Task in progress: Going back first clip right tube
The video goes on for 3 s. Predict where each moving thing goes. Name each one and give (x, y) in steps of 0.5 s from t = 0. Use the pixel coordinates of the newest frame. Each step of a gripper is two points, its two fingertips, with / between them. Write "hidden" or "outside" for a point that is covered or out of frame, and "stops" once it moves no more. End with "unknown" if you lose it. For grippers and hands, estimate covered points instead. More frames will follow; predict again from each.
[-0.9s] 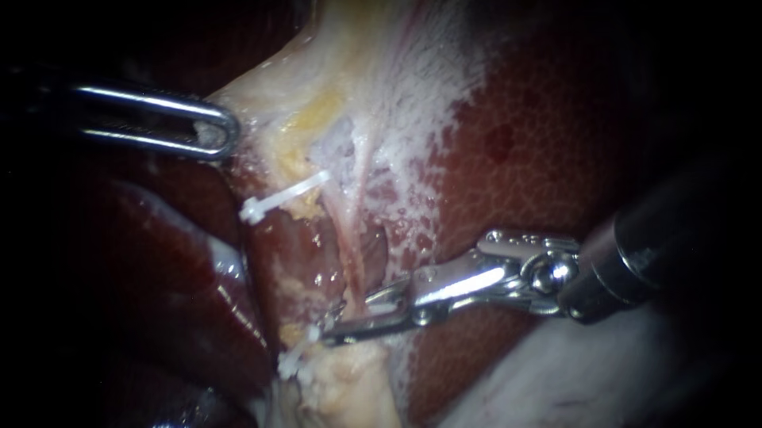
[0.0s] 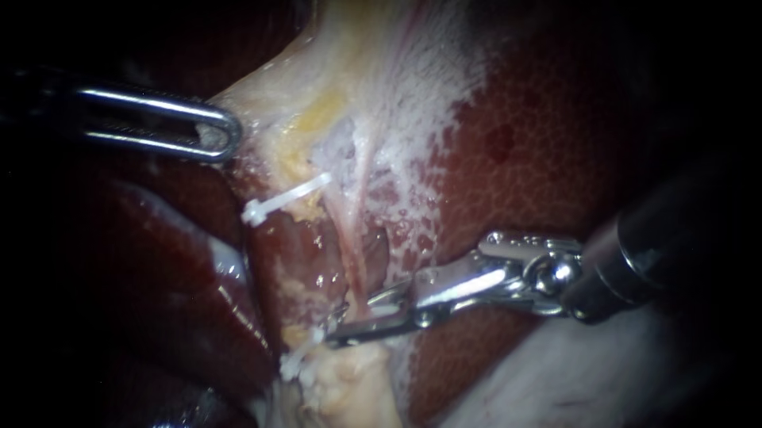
white surgical clip: (357, 321) (359, 316) (363, 315) (368, 316) (372, 316) (376, 316) (379, 316)
white surgical clip: (286, 200) (286, 199) (290, 203) (296, 209) (313, 216) (344, 224) (363, 228)
pale yellowish gallbladder: (326, 101) (326, 100) (330, 103) (334, 106) (342, 109) (354, 112) (362, 114)
left gripper: (240, 136)/(237, 144) (240, 136)/(237, 144) (245, 143)/(241, 151) (251, 152)/(247, 161) (268, 165)/(263, 173) (301, 181)/(296, 190) (321, 190)/(316, 200)
right gripper: (332, 319)/(326, 341) (338, 288)/(339, 338) (378, 261)/(384, 325) (427, 235)/(436, 310) (460, 219)/(472, 301) (469, 218)/(480, 300) (474, 218)/(486, 300)

